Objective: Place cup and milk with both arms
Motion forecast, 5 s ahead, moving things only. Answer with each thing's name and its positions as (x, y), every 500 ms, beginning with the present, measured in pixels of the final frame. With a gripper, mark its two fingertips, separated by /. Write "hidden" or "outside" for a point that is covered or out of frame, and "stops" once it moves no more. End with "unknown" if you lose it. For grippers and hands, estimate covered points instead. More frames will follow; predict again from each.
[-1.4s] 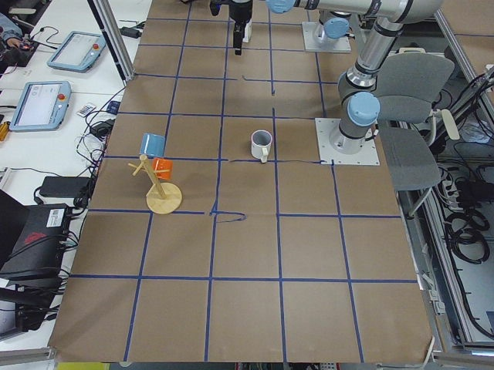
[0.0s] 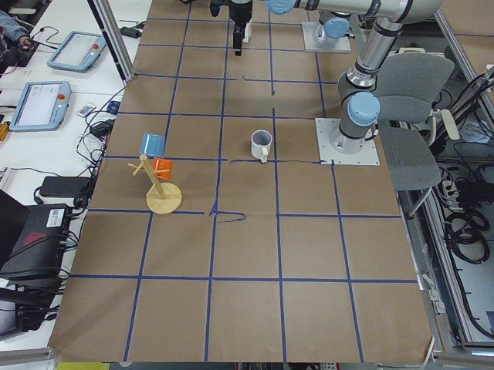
white mug: (262, 145) (262, 145) (262, 145) (262, 145) (262, 145) (261, 144) (255, 139) (248, 130) (243, 99) (245, 82) (250, 70)
left gripper: (238, 55)/(238, 52) (241, 64)/(240, 59) (244, 72)/(242, 67) (250, 92)/(248, 87) (257, 117)/(254, 112) (262, 137)/(259, 132) (255, 130)/(254, 126) (249, 120)/(248, 117) (243, 90)/(243, 86) (245, 73)/(245, 70) (251, 62)/(250, 59)

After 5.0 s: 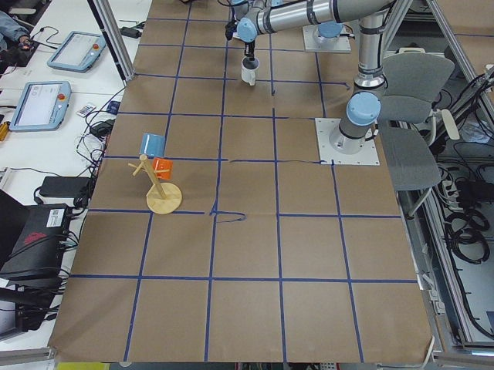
blue and white milk carton: hidden hidden hidden (242, 40) (243, 45) (245, 48) stops
left gripper: (251, 62)/(250, 59) (249, 60)/(248, 57) (247, 59)/(246, 55) (241, 57)/(241, 53) (230, 55)/(230, 50) (225, 54)/(226, 49) stops
right gripper: (239, 10)/(239, 7) (240, 15)/(240, 11) (240, 19)/(240, 16) (241, 24)/(241, 21) (242, 30)/(242, 27) (243, 33)/(243, 30) (244, 34)/(244, 31) (244, 35)/(244, 30) outside outside outside

